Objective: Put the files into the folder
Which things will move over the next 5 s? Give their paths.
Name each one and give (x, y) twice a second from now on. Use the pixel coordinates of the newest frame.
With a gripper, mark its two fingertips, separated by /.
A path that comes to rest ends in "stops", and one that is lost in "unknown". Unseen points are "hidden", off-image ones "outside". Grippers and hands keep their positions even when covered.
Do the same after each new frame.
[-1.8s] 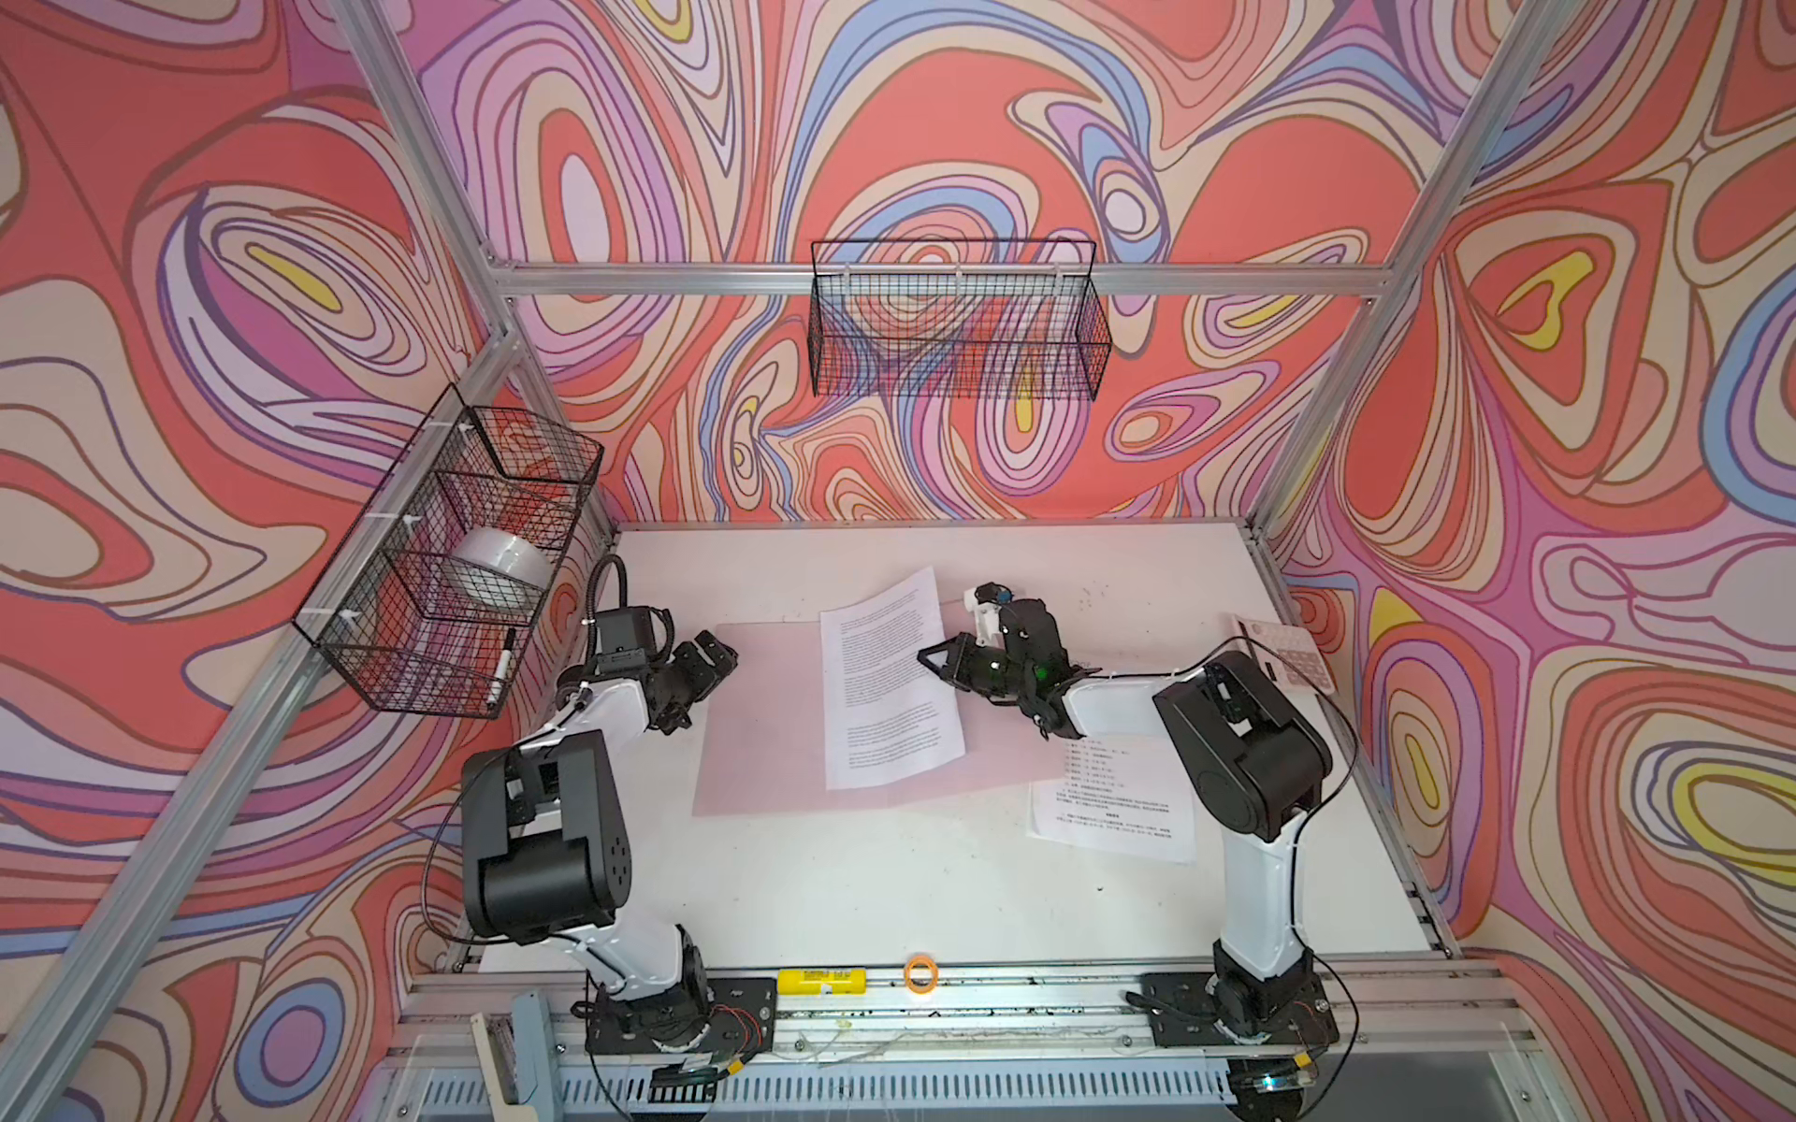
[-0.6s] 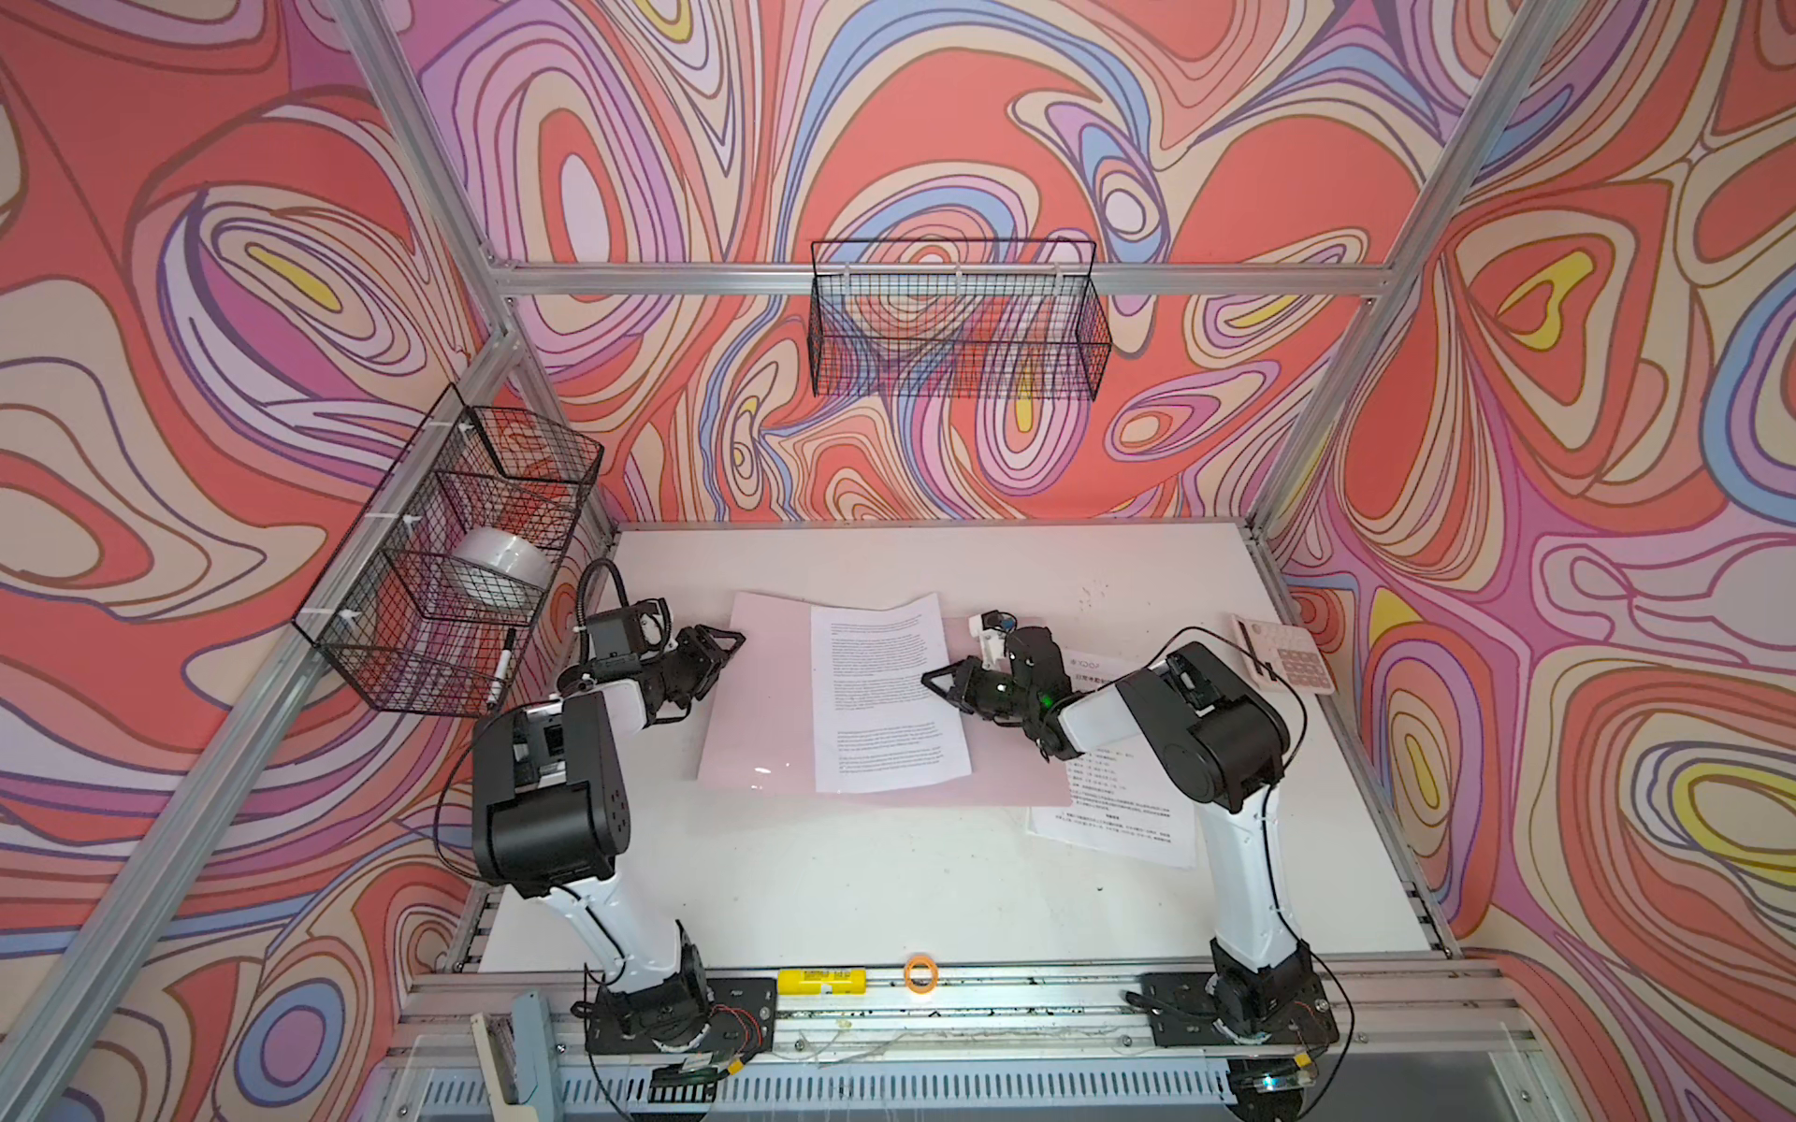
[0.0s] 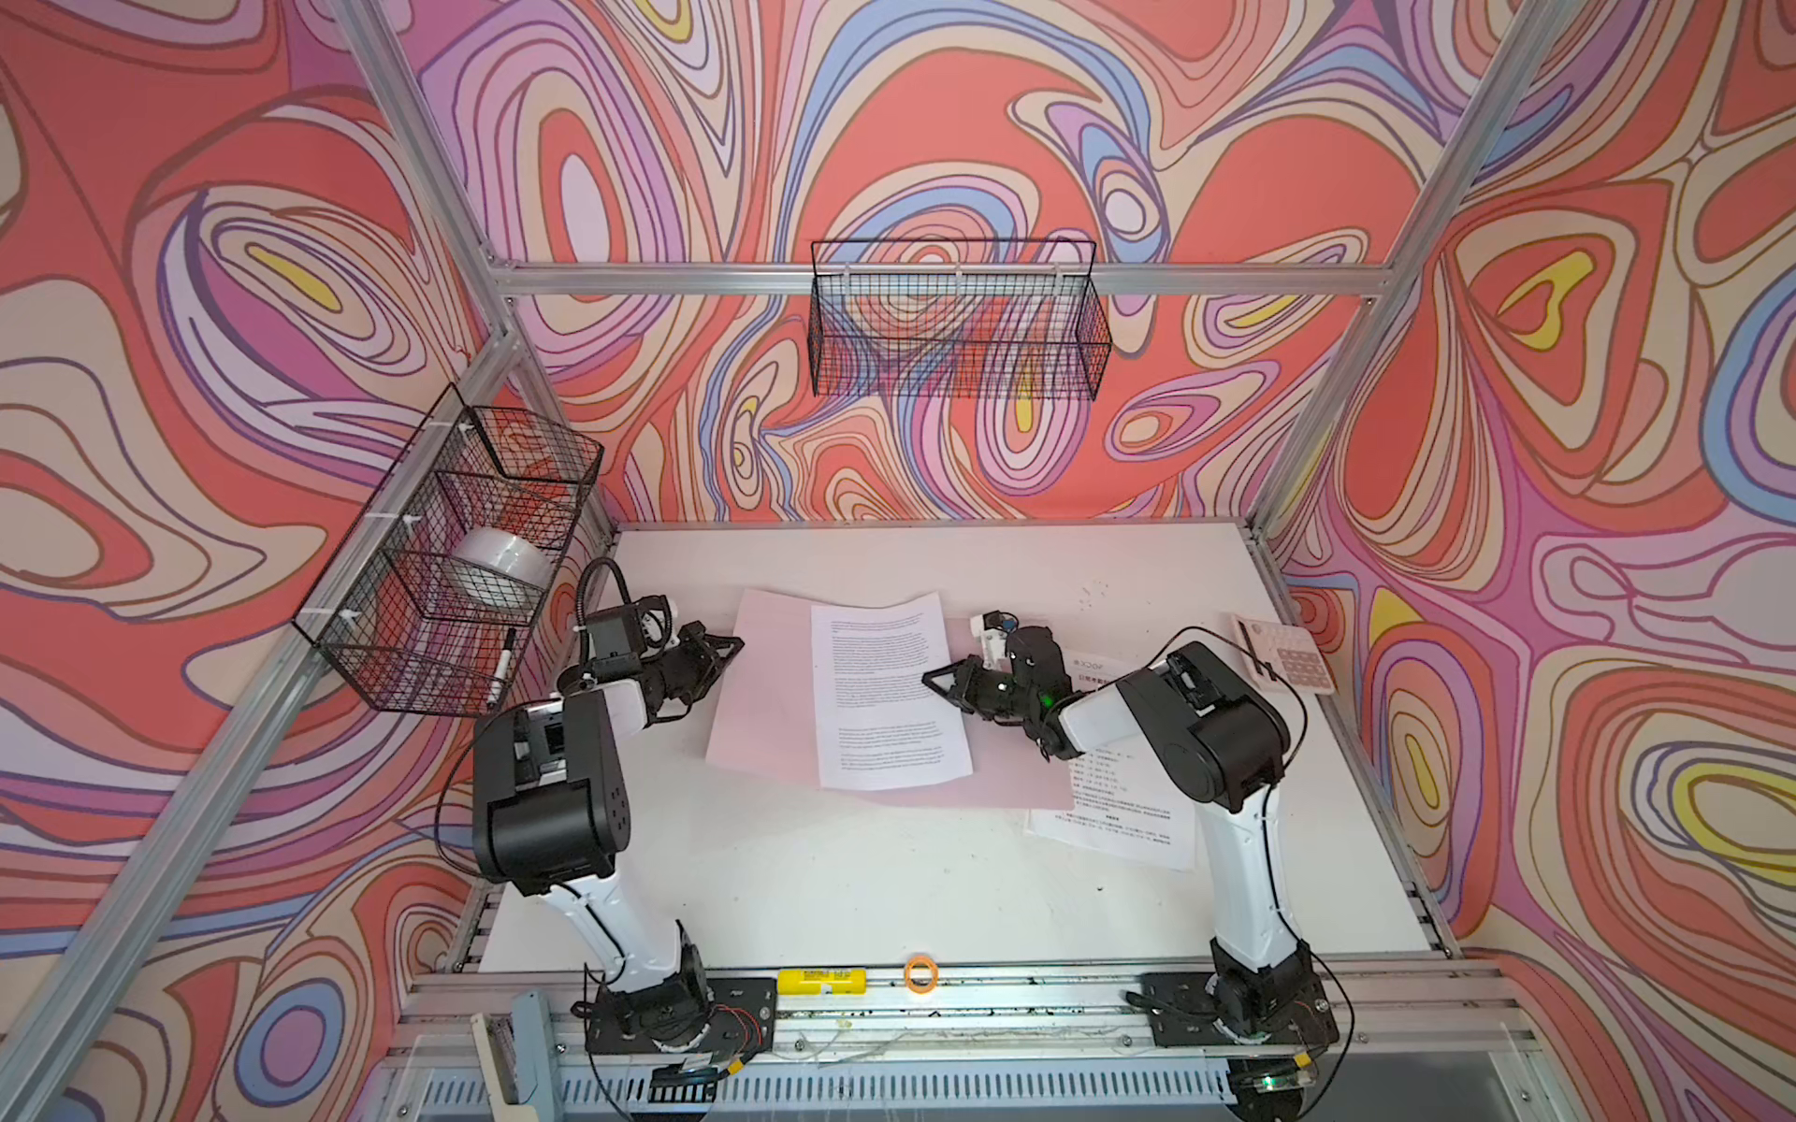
white sheet with dense paragraphs: (890, 696) (890, 691) (874, 693) (859, 693) (857, 683) (846, 682) (832, 688) (821, 692) stops
robot's right gripper: (925, 677)/(925, 677) (930, 676)/(930, 676) (916, 683)/(916, 683) (901, 682)/(901, 682) (901, 669)/(901, 669) (890, 668)/(890, 668) (876, 675)/(876, 675) (860, 684)/(860, 684) (851, 686)/(851, 686) (845, 690)/(847, 691) (840, 682)/(867, 696)

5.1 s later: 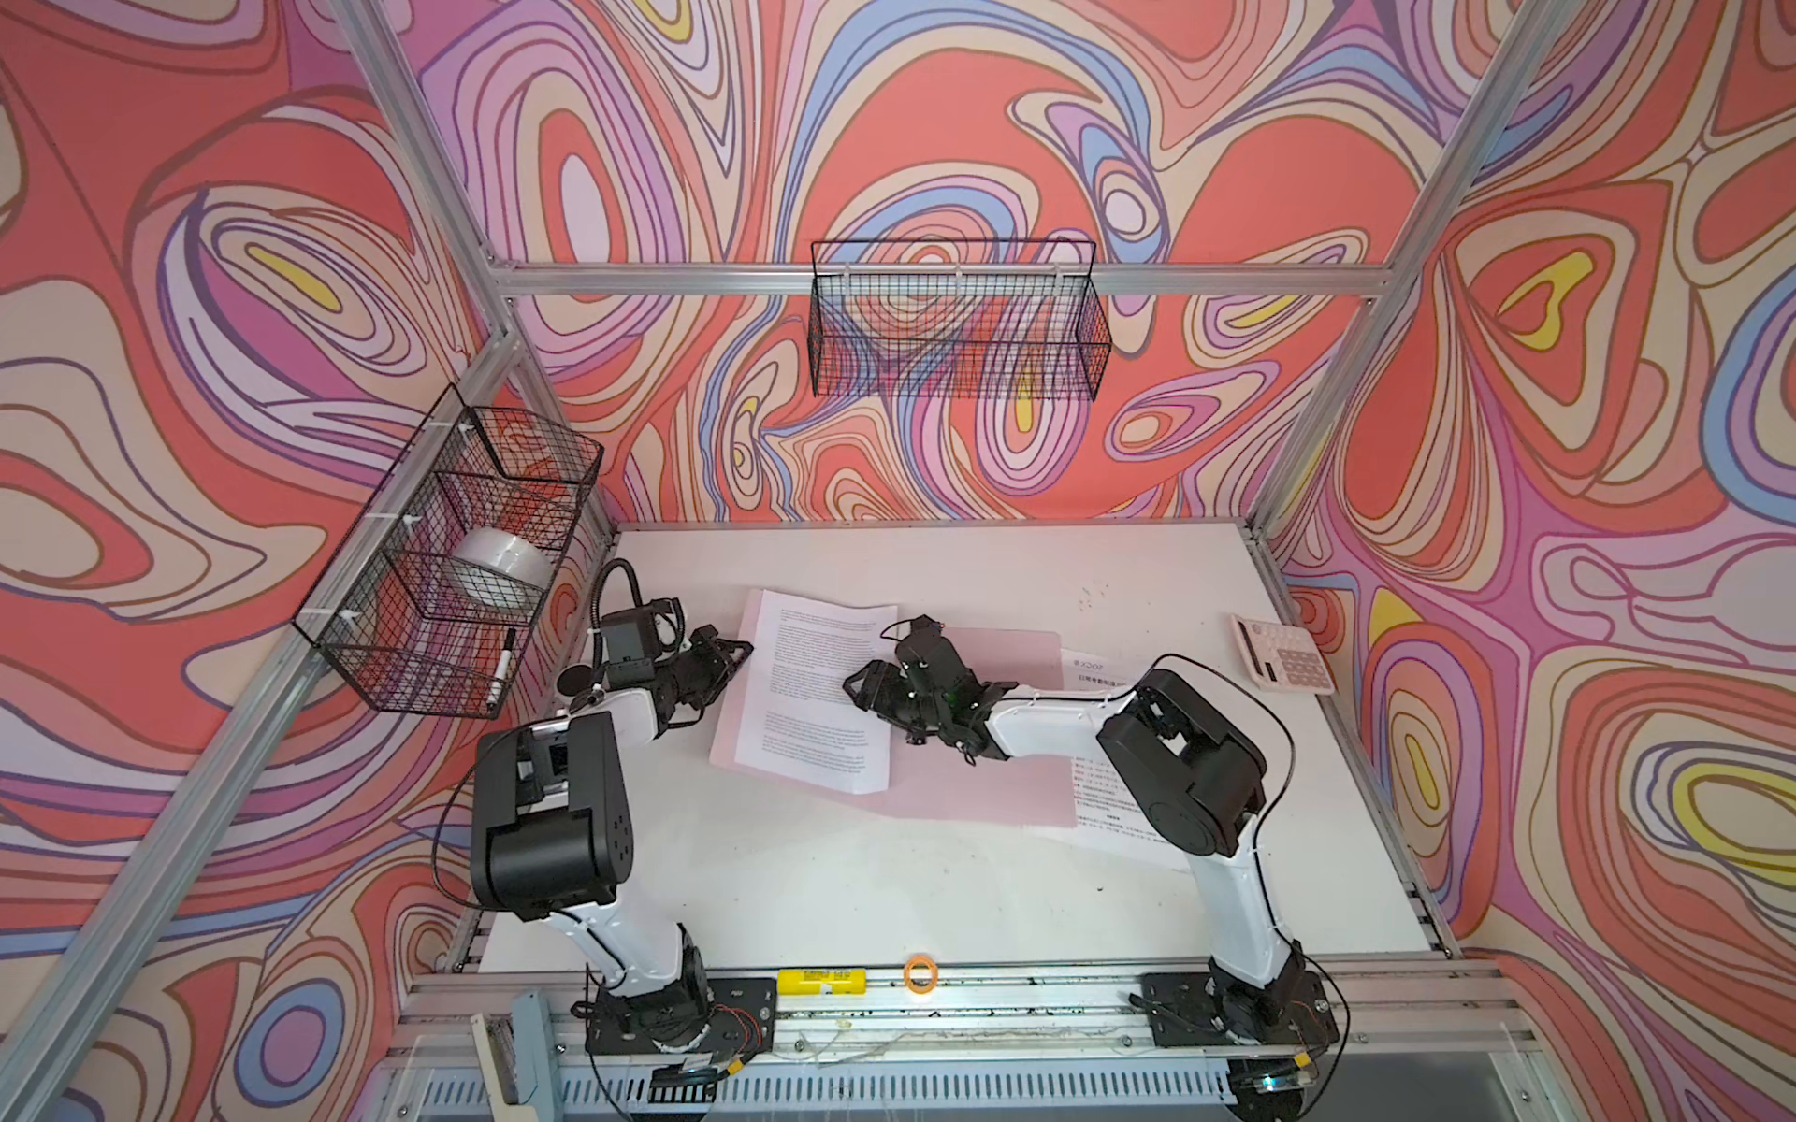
robot's right gripper: (845, 683)/(873, 697) (877, 706)/(909, 719) (893, 743)/(916, 752) (897, 768)/(906, 773) (895, 777)/(895, 777) (890, 779)/(890, 779) (873, 771)/(873, 771) (867, 776)/(867, 776) (865, 762)/(892, 775) (881, 748)/(908, 755) (889, 734)/(915, 740)

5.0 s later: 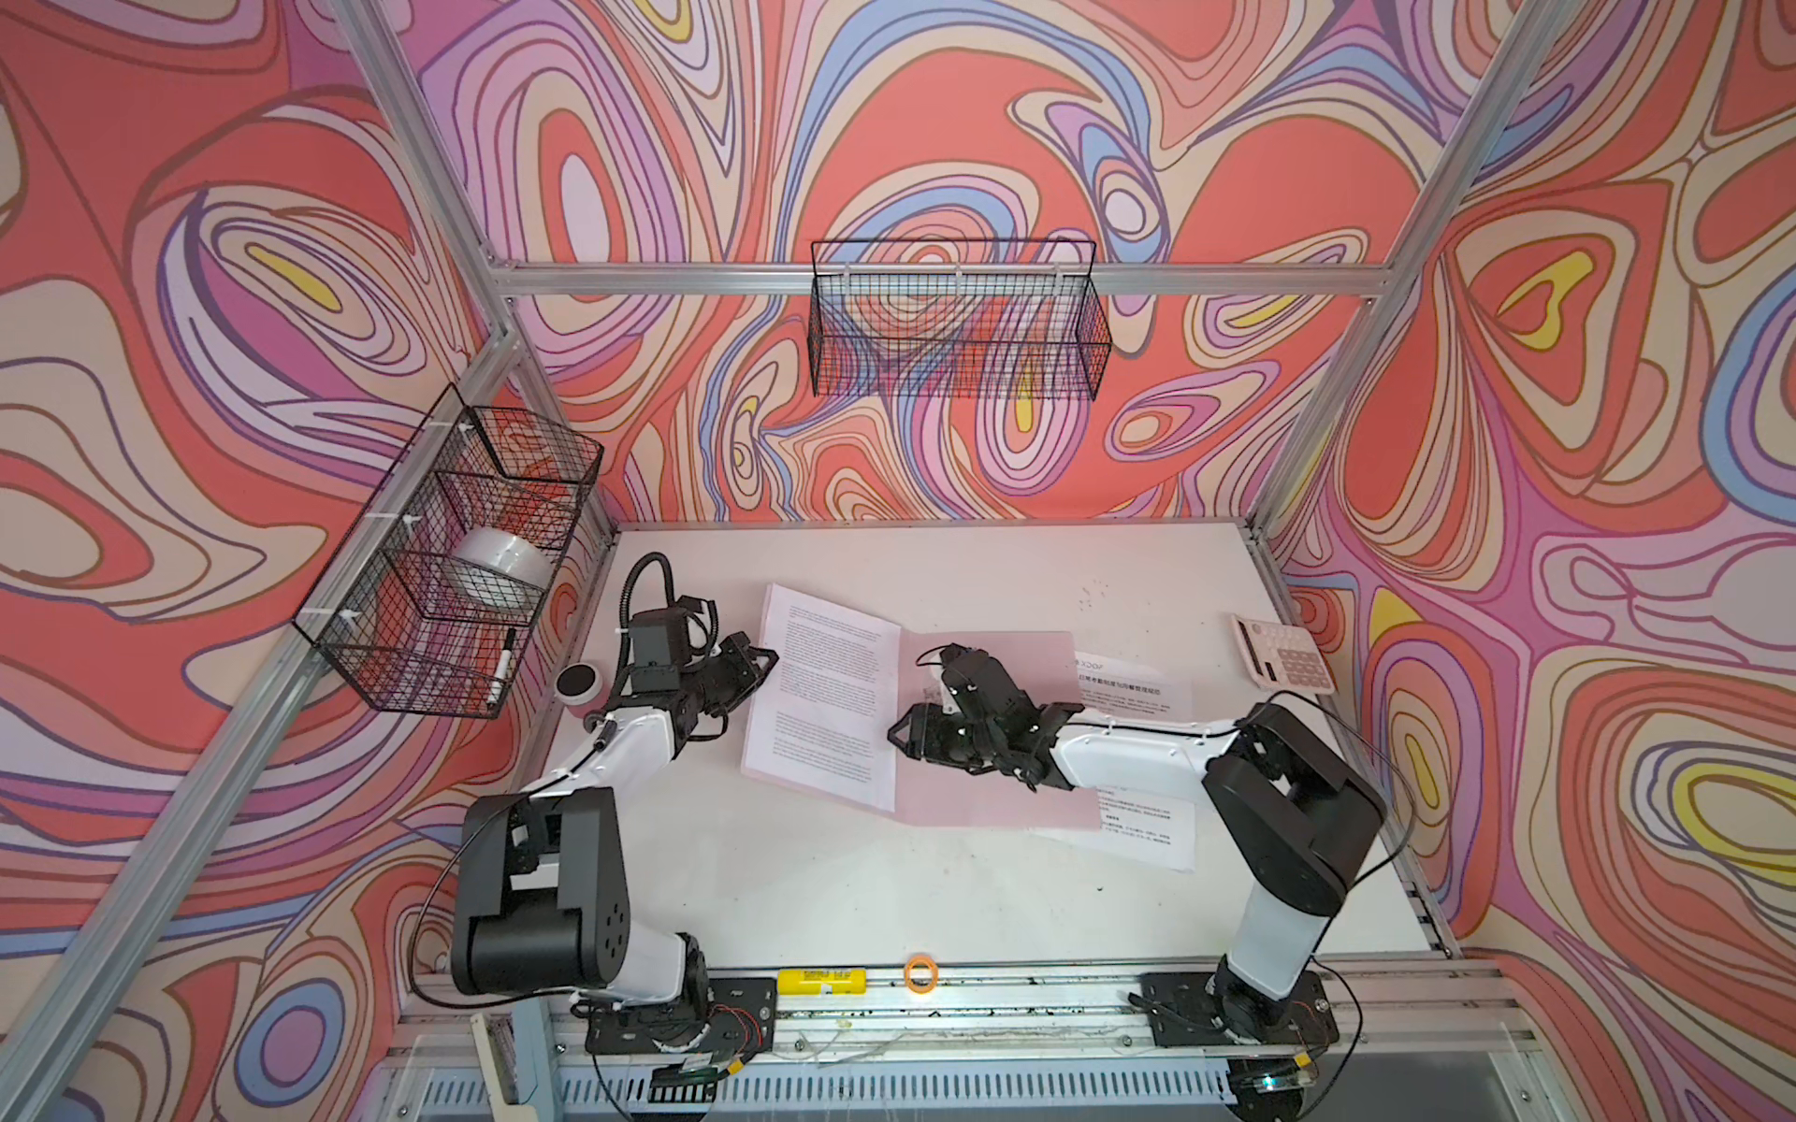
robot's right gripper: (890, 733)/(917, 740) (917, 709)/(937, 713) (906, 735)/(913, 737) (895, 746)/(901, 748) (893, 753)/(898, 755) (893, 760)/(893, 760) (893, 762)/(893, 762) (901, 759)/(901, 759) (918, 741)/(918, 741) (883, 681)/(900, 689) (926, 738)/(933, 742)

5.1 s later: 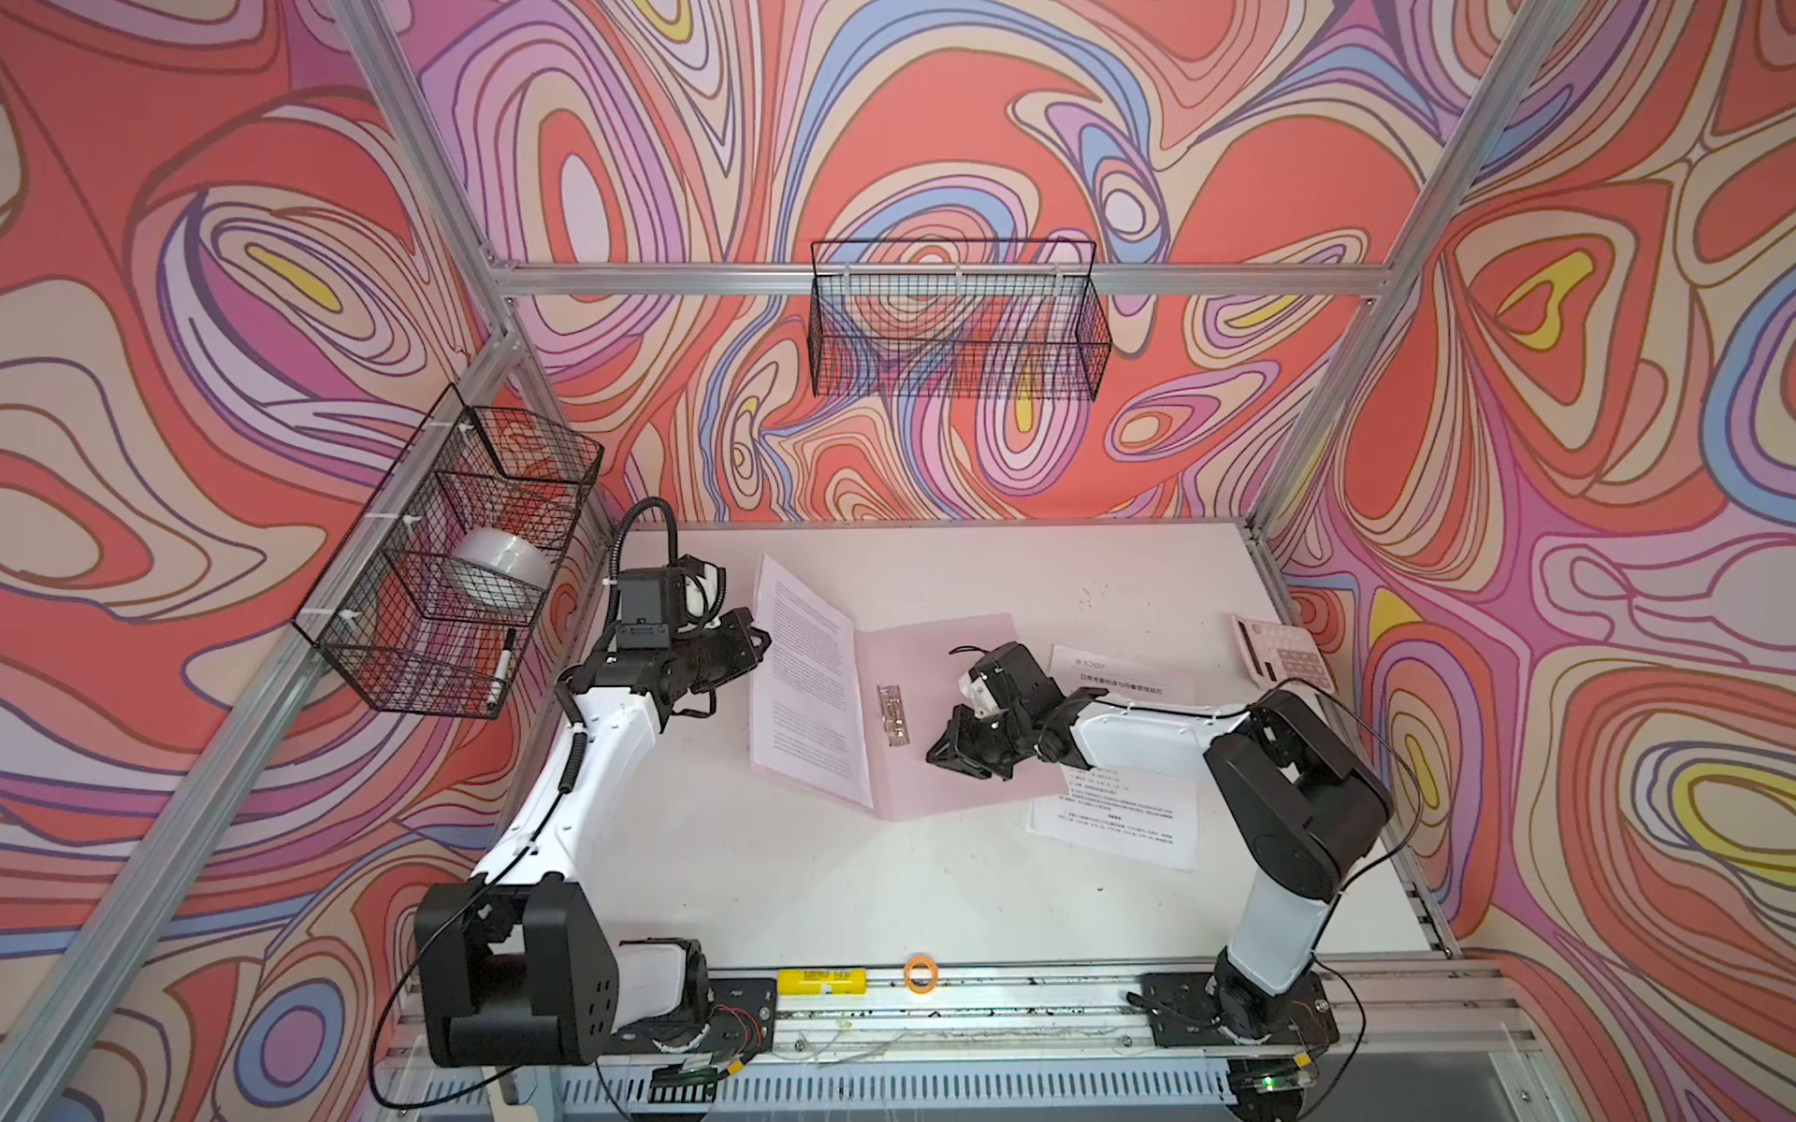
robot's left gripper: (767, 640)/(767, 640) (774, 643)/(774, 643) (776, 644)/(776, 644) (778, 643)/(778, 643) (778, 643)/(778, 643) (780, 643)/(781, 643) (783, 642)/(784, 642) (796, 647)/(796, 647) (796, 648)/(797, 647) (790, 629)/(790, 629) (709, 641)/(751, 620)
robot's right gripper: (928, 757)/(934, 760) (889, 730)/(894, 732) (873, 668)/(876, 670) (899, 656)/(903, 658) (922, 738)/(928, 740) (892, 727)/(897, 729) (895, 699)/(899, 701) (892, 673)/(896, 675) (888, 670)/(891, 671) (887, 628)/(893, 633) (936, 666)/(945, 672)

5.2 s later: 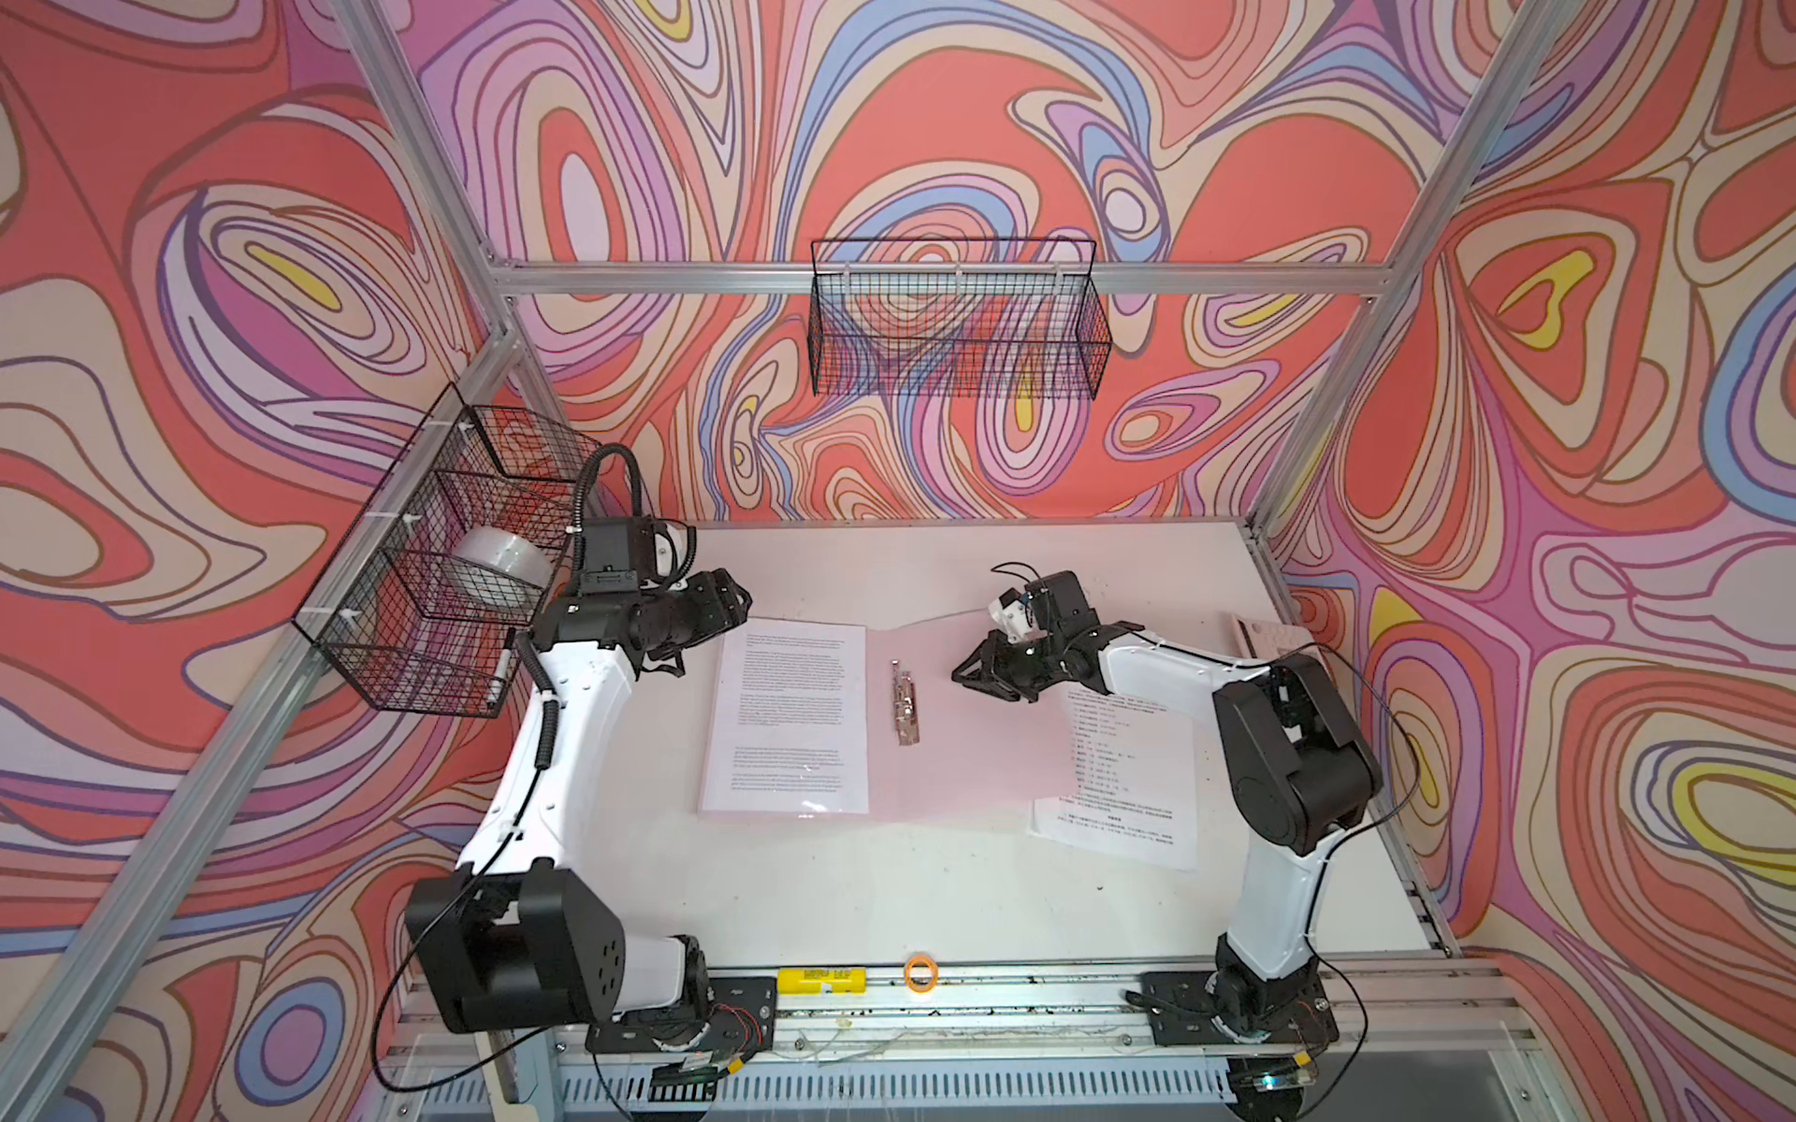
white sheet with heading and list: (1117, 757) (1117, 757) (1117, 757) (1117, 757) (1117, 757) (1117, 757) (1117, 757) (1117, 757) (1117, 759) (1119, 762) (1144, 790)
robot's left gripper: (704, 622)/(749, 600) (868, 624)/(910, 616) (944, 668)/(981, 664) (972, 660)/(1008, 656) (1022, 641)/(1056, 638) (1052, 650)/(1086, 649) (1037, 649)/(1070, 648) (1050, 642)/(1079, 640) (1058, 651)/(1081, 649) (1064, 663)/(1076, 662) (1085, 685)/(1086, 685)
robot's right gripper: (954, 676)/(963, 682) (1018, 666)/(1034, 673) (1033, 692)/(1048, 698) (1016, 711)/(1025, 715) (1036, 699)/(1051, 706) (1099, 700)/(1112, 709) (1107, 702)/(1120, 711) (1106, 703)/(1119, 712) (1103, 710)/(1115, 719) (1101, 711)/(1111, 719) (1129, 658)/(1140, 666)

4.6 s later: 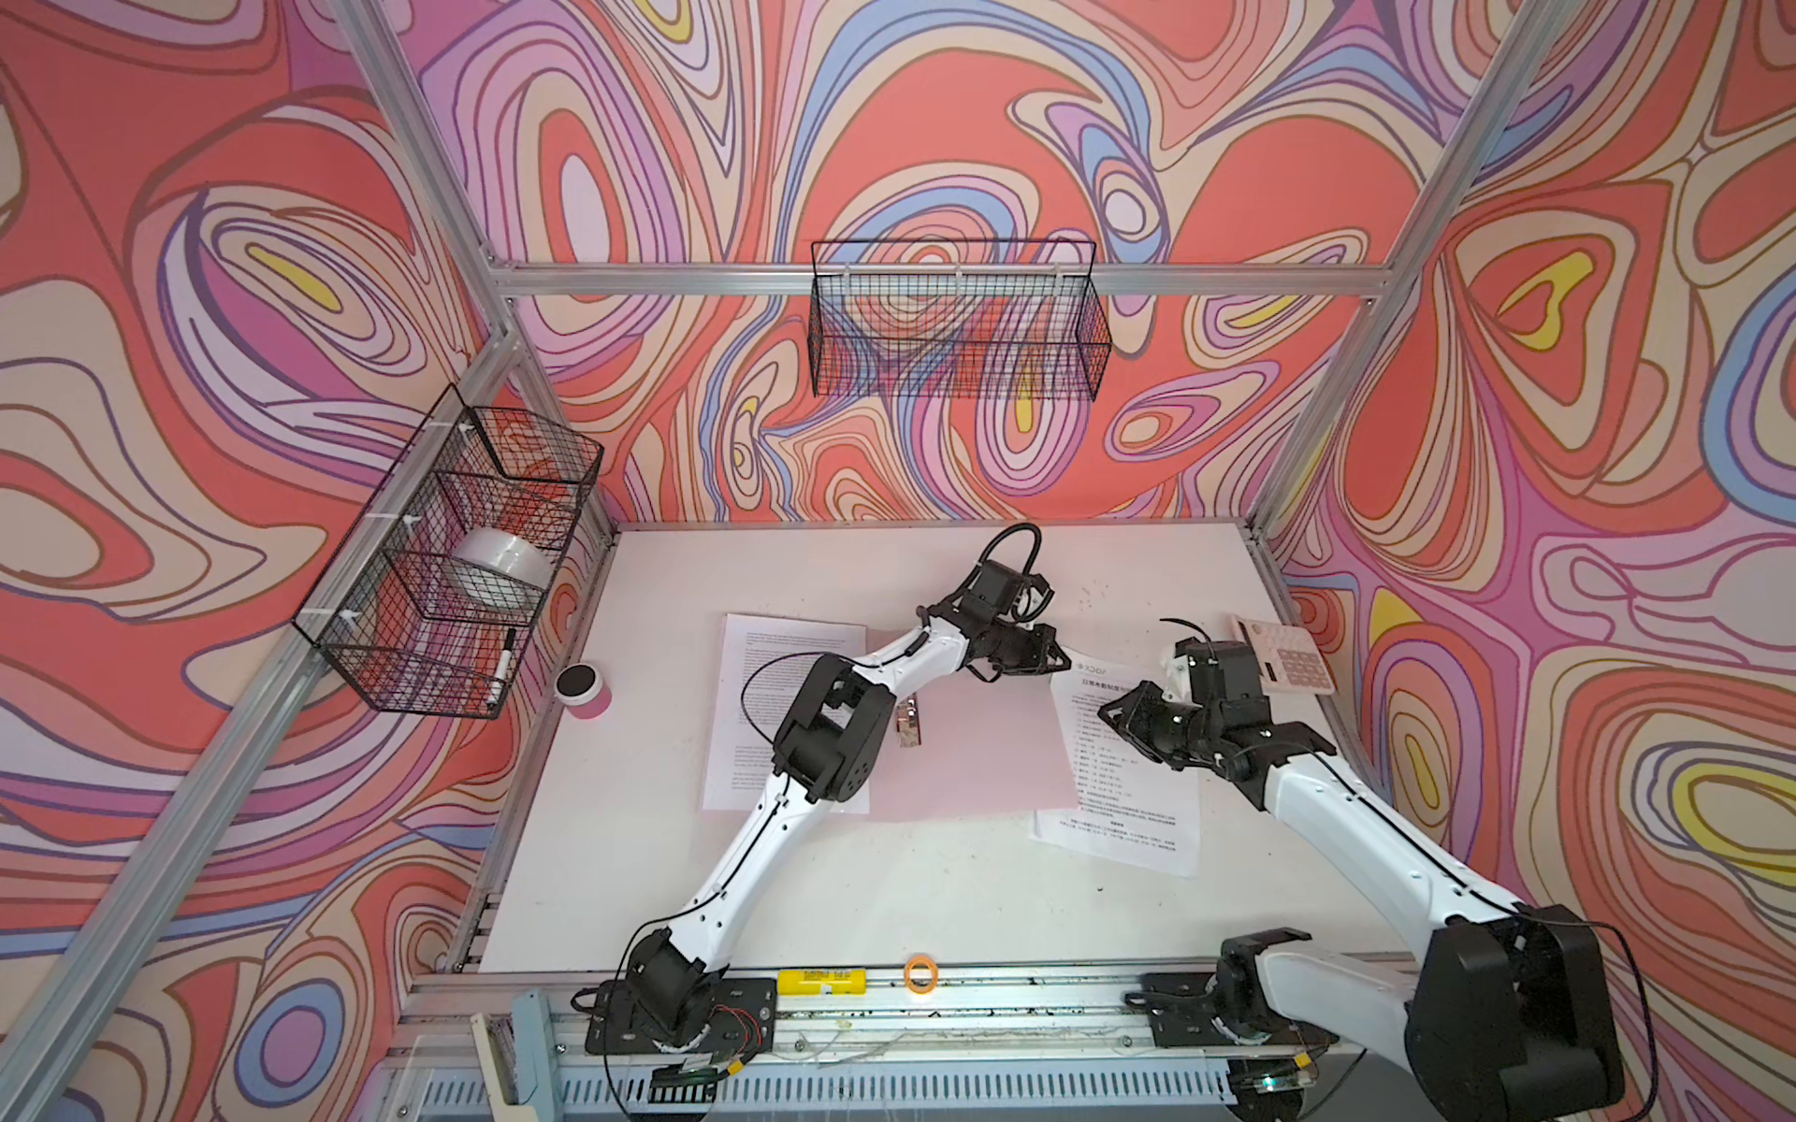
white sheet with heading and list: (1120, 763) (1151, 797) (1155, 795) (1107, 745) (999, 659) (972, 623) (991, 626) (995, 625) (988, 627) (979, 616) (985, 644)
robot's left gripper: (1067, 667)/(1070, 667) (1101, 691)/(1101, 691) (1182, 673)/(1183, 673) (1138, 674)/(1138, 674) (977, 561)/(978, 561) (991, 519)/(991, 519) (976, 524)/(977, 525) (964, 513)/(964, 514) (921, 507)/(921, 507) (851, 523)/(888, 508) (823, 579)/(862, 554)
robot's right gripper: (1101, 711)/(1112, 719) (1145, 636)/(1156, 644) (1210, 577)/(1222, 585) (1235, 533)/(1264, 548) (1117, 574)/(1148, 583) (1077, 616)/(1088, 610) (1075, 616)/(1082, 598) (1042, 619)/(1025, 594) (1035, 603)/(1034, 601) (1010, 568)/(1010, 568) (989, 628)/(989, 628)

